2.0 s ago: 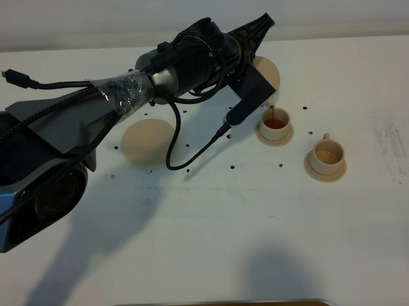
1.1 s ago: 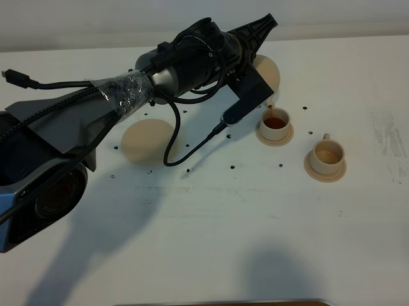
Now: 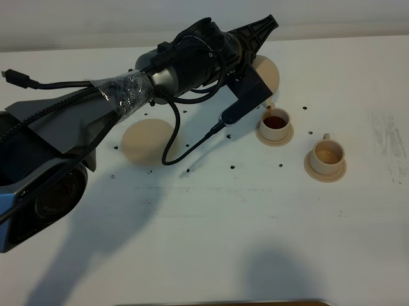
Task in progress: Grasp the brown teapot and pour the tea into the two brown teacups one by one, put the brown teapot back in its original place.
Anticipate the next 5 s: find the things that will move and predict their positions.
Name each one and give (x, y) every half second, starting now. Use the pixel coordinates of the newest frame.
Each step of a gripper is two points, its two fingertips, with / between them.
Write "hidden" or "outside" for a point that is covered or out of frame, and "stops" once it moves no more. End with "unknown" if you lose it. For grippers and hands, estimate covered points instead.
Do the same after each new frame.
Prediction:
brown teapot: (256, 79) (256, 79) (260, 79) (261, 79) (264, 80) (263, 83) (257, 87) (246, 92) (229, 98) (221, 112) (227, 129)
black robot gripper: (240, 64)/(235, 69) (240, 64)/(235, 69) (244, 64)/(239, 69) (245, 64)/(240, 69) (248, 65)/(243, 70) (247, 68)/(242, 73) (236, 74)/(232, 80) (221, 83)/(220, 90) (203, 99)/(204, 106) (192, 117)/(197, 123) (199, 135)/(203, 140)

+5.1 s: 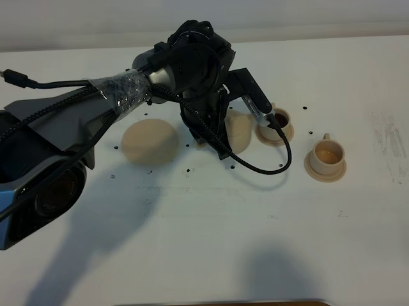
brown teapot: (228, 132) (248, 113) (278, 108) (301, 112) (306, 112) (307, 109) (310, 108) (315, 109) (318, 111) (320, 113) (325, 113)
black robot gripper: (200, 138)/(204, 143) (220, 114)/(222, 120) (250, 102)/(250, 109) (274, 102)/(272, 109) (282, 100)/(279, 106) (288, 95)/(283, 100) (293, 93)/(287, 98) (300, 93)/(294, 97) (305, 93)/(298, 98) (309, 94)/(302, 98) (314, 94)/(308, 97)

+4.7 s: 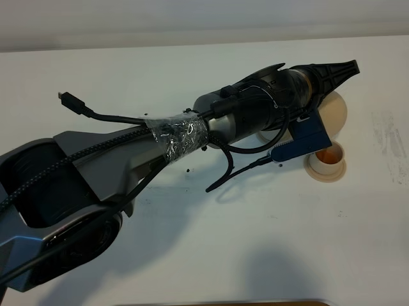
brown teapot: (322, 114) (326, 112) (328, 113) (330, 111) (331, 110) (333, 111) (334, 110) (333, 109) (334, 109) stops
black robot gripper: (311, 95)/(305, 99) (316, 93)/(310, 96) (318, 94)/(312, 97) (321, 92)/(315, 94) (322, 91)/(316, 94) (325, 92)/(318, 94) (326, 91)/(319, 94) (325, 90)/(319, 92) (327, 90)/(320, 91) (329, 90)/(322, 92) (331, 90)/(324, 92)

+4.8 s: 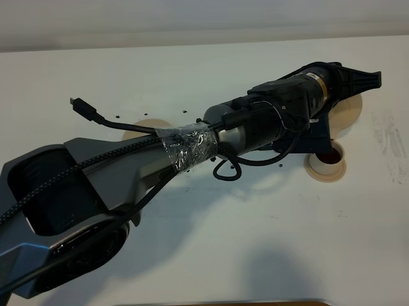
brown teapot: (337, 110) (337, 109) (338, 109) (337, 110) (335, 113) (323, 110) (296, 121) (284, 131) (275, 151) (277, 165) (272, 162)
black robot gripper: (330, 91)/(323, 92) (331, 90)/(324, 92) (333, 89)/(326, 91) (332, 91)/(325, 92) (327, 94)/(321, 96) (306, 93)/(301, 98) (268, 115)/(266, 122) (253, 134)/(255, 141) (244, 157)/(247, 164) (246, 169)/(249, 176) (240, 167)/(243, 173)

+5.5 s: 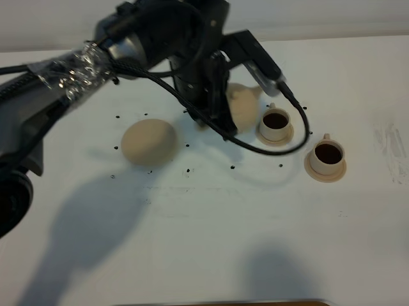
brown teapot: (233, 108) (186, 128) (153, 132) (140, 132) (140, 135) (135, 131) stops
black robot gripper: (201, 119)/(206, 124) (158, 140)/(163, 145) (126, 147)/(131, 152) (116, 149)/(122, 154) (115, 152)/(121, 156) (111, 147)/(117, 151) (108, 144)/(119, 150) (88, 125)/(104, 133) (26, 100)/(46, 108) outside outside

